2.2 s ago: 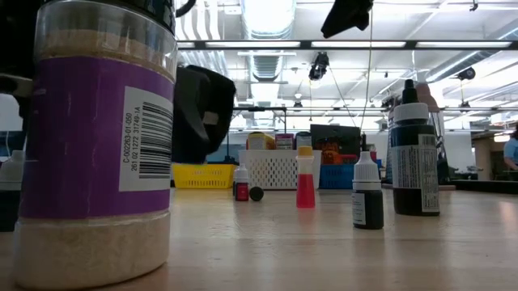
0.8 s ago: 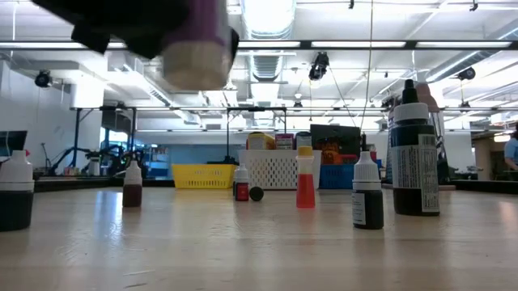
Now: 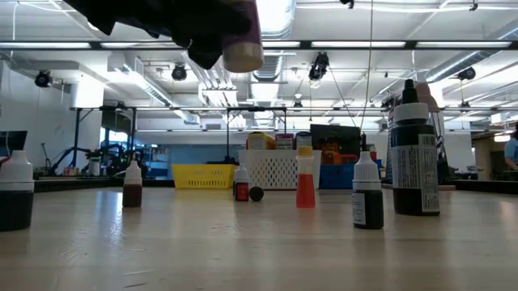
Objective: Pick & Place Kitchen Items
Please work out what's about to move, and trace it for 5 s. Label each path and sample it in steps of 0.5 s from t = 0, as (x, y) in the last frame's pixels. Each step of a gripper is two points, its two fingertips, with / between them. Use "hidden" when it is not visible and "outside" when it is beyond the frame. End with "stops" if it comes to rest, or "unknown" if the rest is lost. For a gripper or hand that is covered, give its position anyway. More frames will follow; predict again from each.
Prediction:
spice jar with purple label: (240, 21) (239, 24) (239, 26) (241, 24) (243, 21) (254, 25) (297, 56) (340, 86) (348, 103) (357, 120) (359, 128)
robot's left gripper: (253, 44)/(248, 28) (251, 51)/(246, 35) (253, 47)/(249, 31) (258, 38)/(254, 23) (258, 38)/(254, 23) (257, 43)/(250, 22) (208, 49)/(204, 32) (202, 54)/(199, 37) (203, 49)/(200, 31) stops
robot's right gripper: outside outside outside outside/(236, 6) outside/(235, 2) outside/(235, 2) (273, 29)/(280, 39) (325, 72)/(334, 76) (343, 101)/(355, 102) (348, 112)/(360, 113) (349, 114)/(360, 115)

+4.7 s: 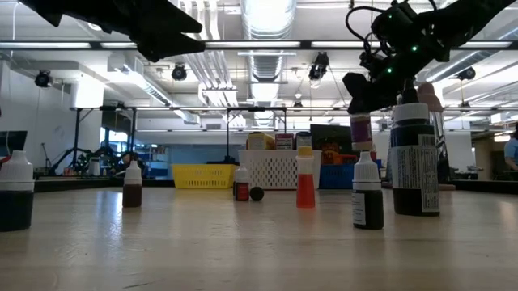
spice jar with purple label: (360, 127) (357, 126) (351, 123) (352, 139) (354, 147) (355, 154) (354, 160) stops
robot's right gripper: (349, 113)/(361, 114) (345, 111)/(357, 113) (343, 100)/(356, 103) (338, 123)/(353, 123) (344, 127)/(359, 127) (343, 142)/(358, 141) (342, 149)/(358, 148) (341, 151)/(361, 149) (343, 136)/(360, 134) (342, 115)/(357, 114) (334, 64)/(342, 66)

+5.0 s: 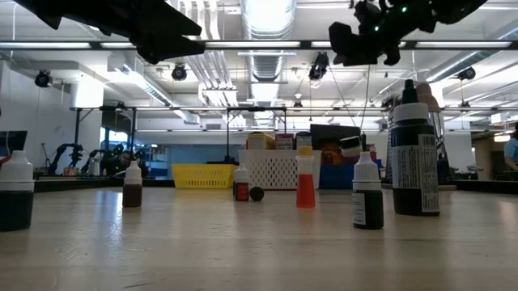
robot's right gripper: (334, 64)/(342, 66) (349, 102)/(349, 102) (337, 113)/(340, 113) (336, 124)/(333, 123) (337, 140)/(334, 138) (337, 142)/(333, 139) (337, 155)/(334, 152) (339, 154)/(337, 152) (339, 151)/(339, 148) (352, 149)/(355, 147) (360, 144)/(361, 143)

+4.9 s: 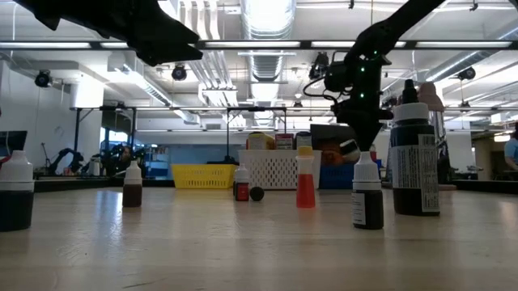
spice jar with purple label: (353, 160) (352, 161) (352, 161) (352, 161) (352, 161) (352, 161) (352, 161) (351, 160) (347, 159) (341, 158) (343, 157)
robot's left gripper: (201, 57)/(197, 42) (201, 57)/(197, 41) (201, 57)/(197, 41) (201, 57)/(198, 42) (201, 58)/(197, 44) (201, 58)/(197, 44) (200, 61)/(196, 47) (198, 64)/(194, 51) (197, 67)/(192, 55) stops
robot's right gripper: (362, 151)/(364, 151) (343, 120)/(344, 120) (342, 131)/(341, 130) (348, 137)/(343, 135) (343, 144)/(338, 141) (343, 151)/(338, 149) (342, 157)/(339, 154) (339, 157)/(338, 155) (336, 150)/(342, 148) (324, 149)/(331, 148) (325, 143)/(331, 143)

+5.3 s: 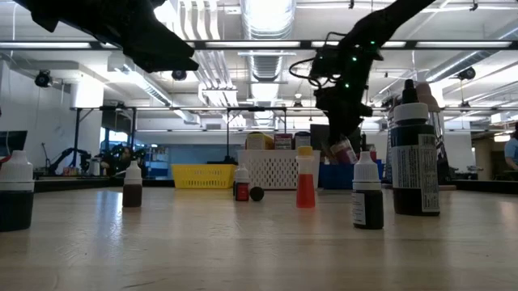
spice jar with purple label: (345, 156) (342, 159) (340, 162) (340, 162) (340, 162) (340, 162) (340, 162) (340, 162) (343, 164) (347, 168) (349, 173)
blue plastic basket: (350, 176) (350, 176) (350, 176) (350, 176) (350, 176) (350, 176) (350, 176) (350, 176) (344, 168) stops
orange snack bag: (332, 162) (333, 162) (333, 162) (333, 162) (333, 162) (333, 162) (333, 162) (333, 162) (336, 164) (337, 168) (336, 173)
robot's right gripper: (331, 142)/(339, 142) (329, 136)/(340, 138) (330, 150)/(341, 151) (327, 134)/(341, 135) (367, 125)/(368, 125) (369, 158)/(369, 158) (375, 168)/(375, 168) (372, 164)/(372, 164) (363, 171)/(363, 171) (360, 159)/(360, 159) (347, 118)/(347, 117)

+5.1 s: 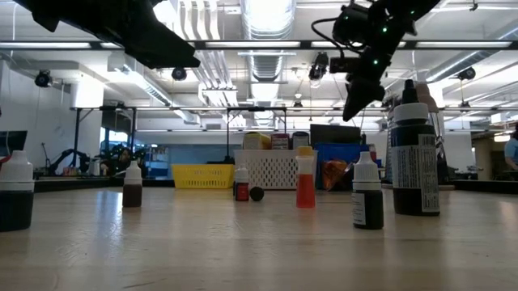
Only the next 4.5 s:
blue plastic basket: (342, 167) (342, 167) (342, 167) (342, 167) (342, 167) (342, 167) (342, 167) (344, 164) (351, 169) (350, 175)
orange snack bag: (336, 175) (336, 175) (336, 175) (336, 175) (336, 176) (339, 177) (341, 178) (342, 183) stops
red container: (369, 166) (369, 166) (369, 166) (369, 166) hidden (370, 166) (373, 168) (378, 162) (380, 160) (373, 163)
robot's left gripper: (198, 66)/(193, 54) (197, 68)/(193, 57) (194, 74)/(192, 62) stops
robot's right gripper: (343, 121)/(343, 118) (349, 135)/(345, 125) (341, 146)/(339, 134) (344, 149)/(344, 141) (338, 158)/(337, 151) (336, 153)/(336, 152) (339, 155)/(339, 155) (341, 150)/(341, 150) (350, 162)/(350, 162) (345, 171)/(344, 171)

